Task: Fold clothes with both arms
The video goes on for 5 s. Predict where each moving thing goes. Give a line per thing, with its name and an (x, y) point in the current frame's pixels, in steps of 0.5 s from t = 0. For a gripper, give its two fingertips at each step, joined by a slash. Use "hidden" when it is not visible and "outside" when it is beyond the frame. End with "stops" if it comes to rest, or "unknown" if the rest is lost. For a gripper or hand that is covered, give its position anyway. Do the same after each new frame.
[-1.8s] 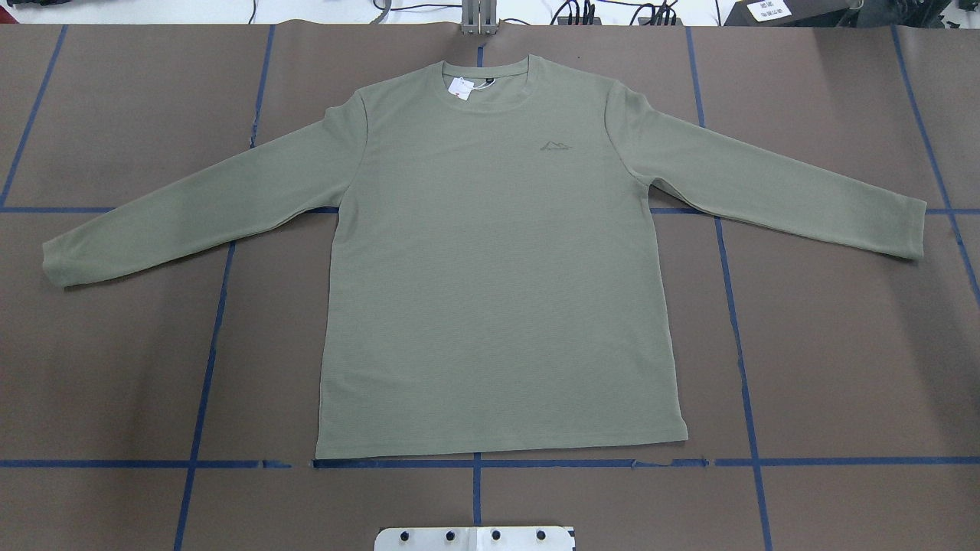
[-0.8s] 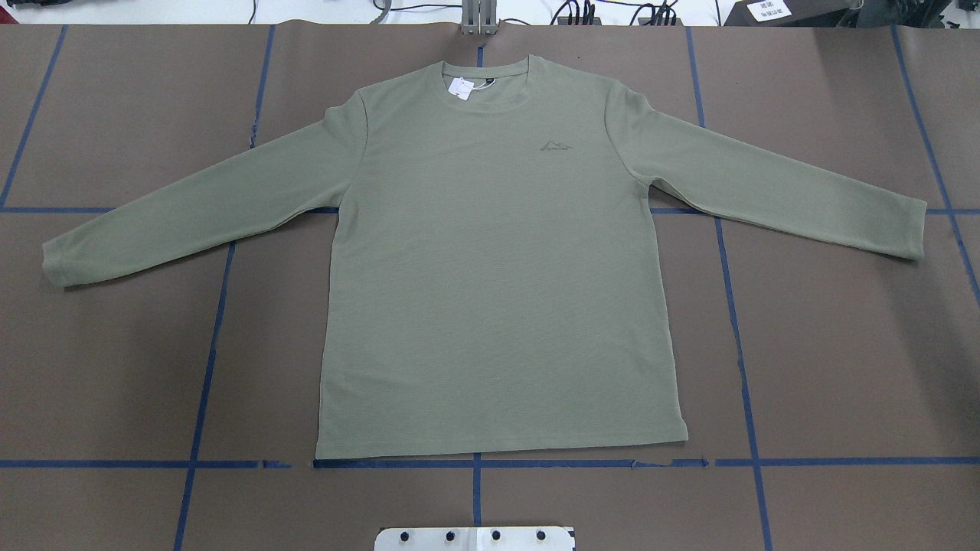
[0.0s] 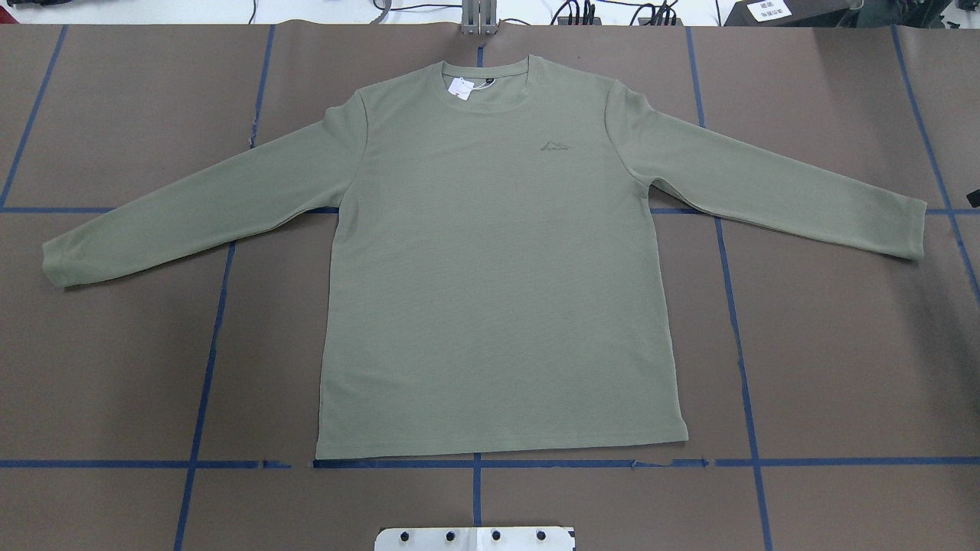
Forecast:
olive green long-sleeve shirt: (488, 256) (488, 256) (488, 256) (488, 256) (488, 256) (488, 256) (488, 256) (488, 256) (486, 255) (477, 254) (467, 257)
robot's right gripper: (970, 201)/outside (916, 203)/(961, 188) (898, 224)/(941, 208) (895, 232)/(937, 217) (897, 233)/(936, 219) (901, 234)/(928, 224) (909, 231)/(915, 229) (906, 216)/(908, 216) (870, 151)/(872, 150) (755, 106)/(757, 106) (607, 87)/(609, 87)

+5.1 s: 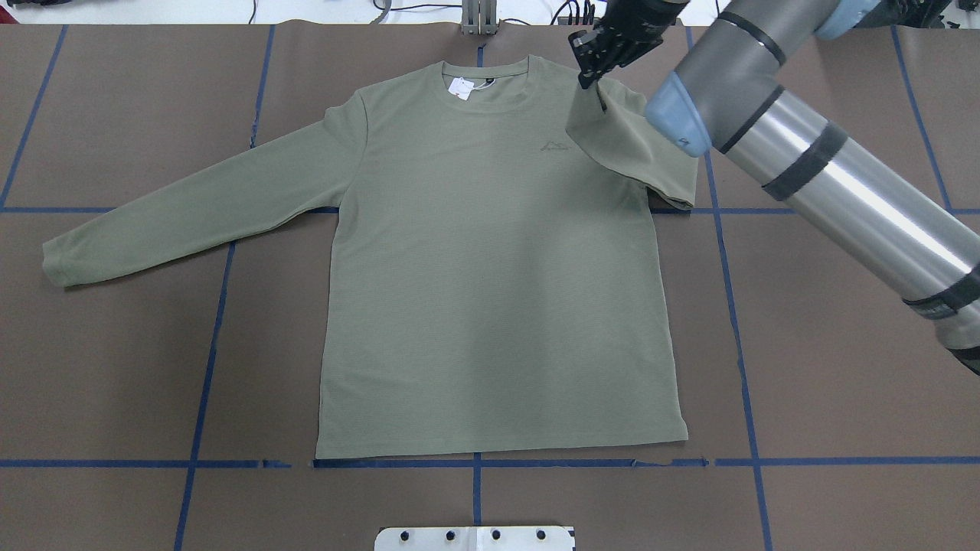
robot's left gripper: outside outside outside outside outside outside outside outside outside/(4, 185) outside/(38, 207) (18, 264)/(72, 246)
robot's right gripper: (583, 84)/(585, 84) (433, 97)/(435, 96) (392, 152)/(395, 151) (370, 179)/(372, 178) (365, 183)/(367, 182) (328, 193)/(346, 188) (294, 206)/(357, 196) (355, 195)/(420, 190) (537, 181)/(602, 179) (717, 160)/(781, 151) (815, 166)/(877, 153)

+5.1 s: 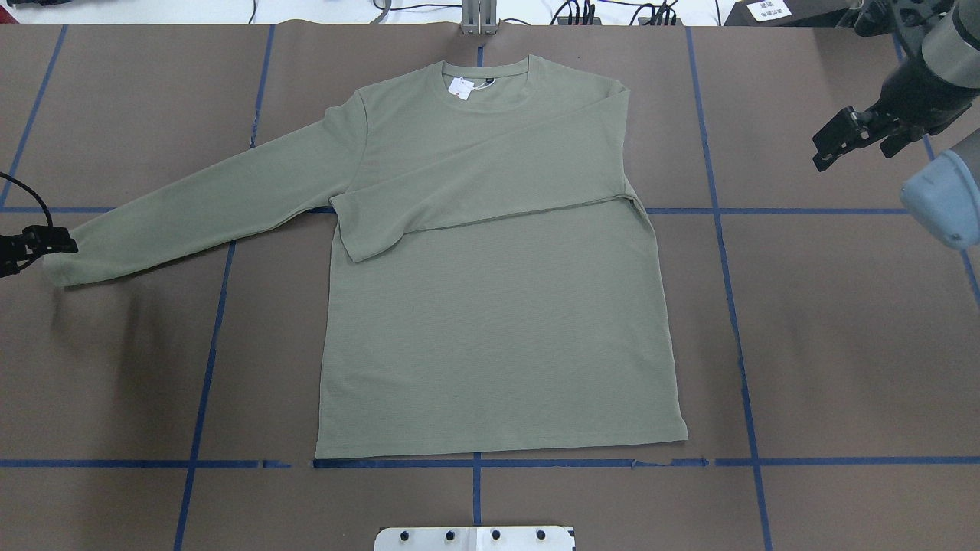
olive green long-sleeve shirt: (456, 260) (456, 260) (456, 260) (456, 260) (457, 260) (461, 260) (470, 260) (483, 261) (493, 262) stops
robot's left gripper: (21, 269)/(75, 250) (26, 277)/(80, 259) (33, 274)/(85, 257) (42, 272)/(84, 258) (66, 264)/(72, 262) (89, 252)/(91, 252) (191, 179)/(193, 179) (306, 104)/(308, 103) (491, 71)/(493, 69) (581, 141)/(583, 139) (605, 178)/(608, 175)
robot's right gripper: (820, 167)/(882, 154) (830, 168)/(892, 154) (832, 166)/(895, 152) (833, 165)/(896, 151) (833, 165)/(896, 151) (843, 168)/(907, 155) (869, 178)/(934, 167) (888, 193)/(954, 183) (893, 203)/(959, 195) stops

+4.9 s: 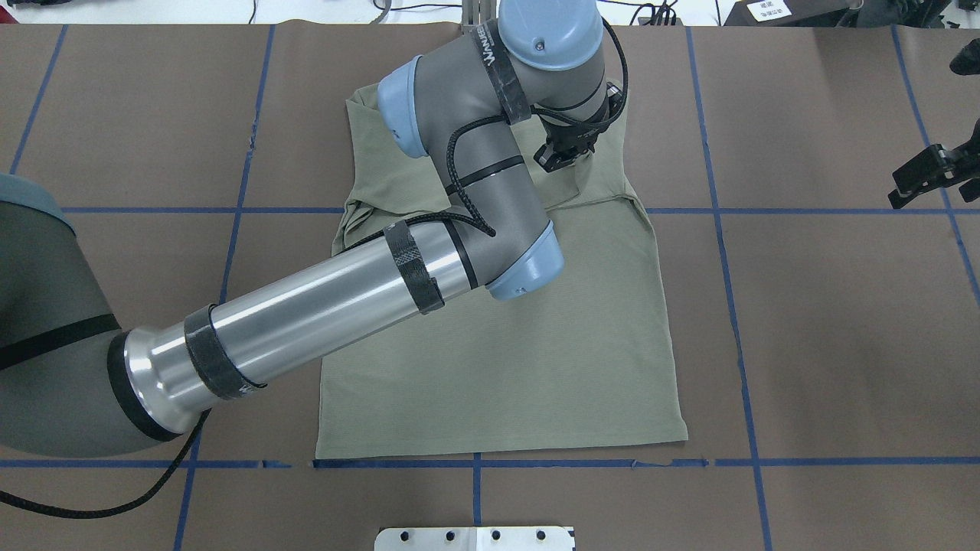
robot's left gripper: (598, 169)/(600, 167) (631, 231)/(657, 209) (572, 223)/(624, 188) (452, 220)/(509, 199) (323, 237)/(386, 226) (283, 248)/(348, 238) stops
robot's right gripper: (892, 201)/(958, 194) (888, 196)/(953, 189) (881, 194)/(946, 188) (802, 214)/(866, 214) (705, 307)/(768, 312) (680, 391)/(740, 394) (654, 414)/(713, 415) (646, 424)/(703, 424) (645, 425)/(699, 424) (657, 427)/(692, 426) (663, 427)/(687, 427)

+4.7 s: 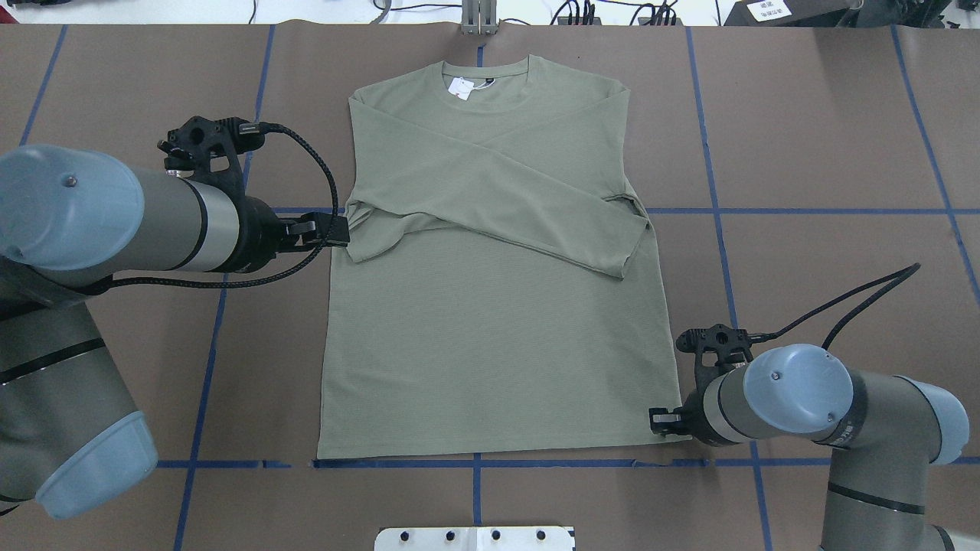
robot's left gripper: (277, 248)/(342, 238) (277, 248)/(342, 238) (276, 248)/(341, 238) (289, 317)/(352, 301) (316, 413)/(376, 395) (310, 428)/(367, 410) (312, 434)/(361, 419) (311, 446)/(353, 433) (318, 449)/(347, 441) (333, 449)/(337, 447) (318, 454)/(320, 454)
robot's right gripper: (662, 427)/(688, 427) (665, 427)/(684, 427) (667, 425)/(670, 425) (660, 420)/(663, 420) (657, 414)/(659, 415) (653, 413)/(656, 414) (652, 413)/(654, 413) (651, 411)/(654, 412) (652, 409)/(655, 409) (654, 406)/(657, 406) (661, 410)/(663, 410)

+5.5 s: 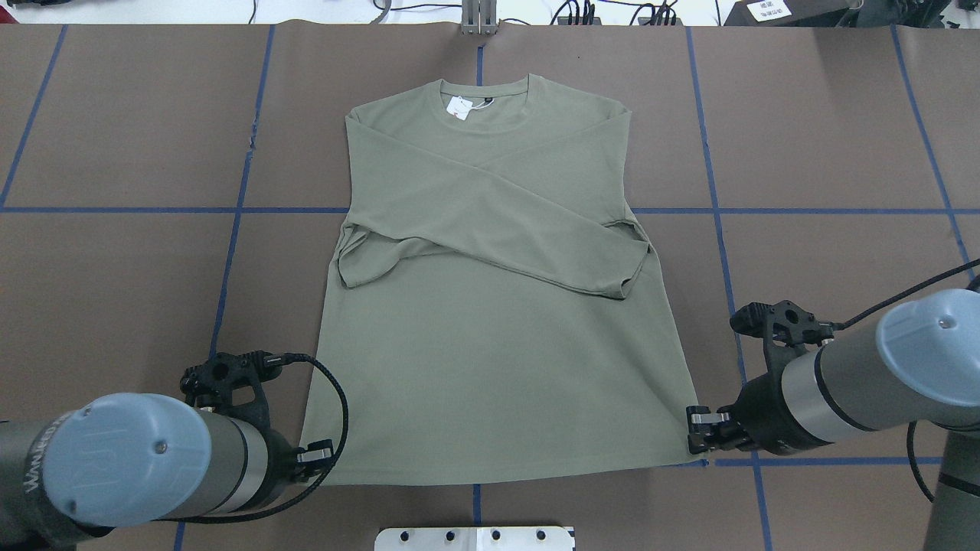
olive green long-sleeve shirt: (496, 291) (499, 340) (499, 296) (492, 252) (490, 241) (491, 233) (490, 228) (492, 225) stops
robot's left gripper: (297, 482)/(299, 482) (280, 528)/(282, 528) (295, 410)/(297, 410) (289, 265)/(291, 265) (303, 200)/(305, 200) (324, 166)/(325, 166) (312, 161)/(313, 161) (321, 152)/(323, 152) (328, 141)/(329, 140) (331, 138)/(332, 138) (333, 135)/(336, 134)
robot's right gripper: (698, 457)/(702, 457) (716, 490)/(719, 490) (688, 372)/(691, 373) (658, 250)/(660, 251) (637, 159)/(640, 160) (620, 132)/(623, 133) (629, 139)/(631, 140) (632, 135)/(635, 136) (635, 131)/(637, 132) (634, 129)/(636, 130) (626, 125)/(638, 131)

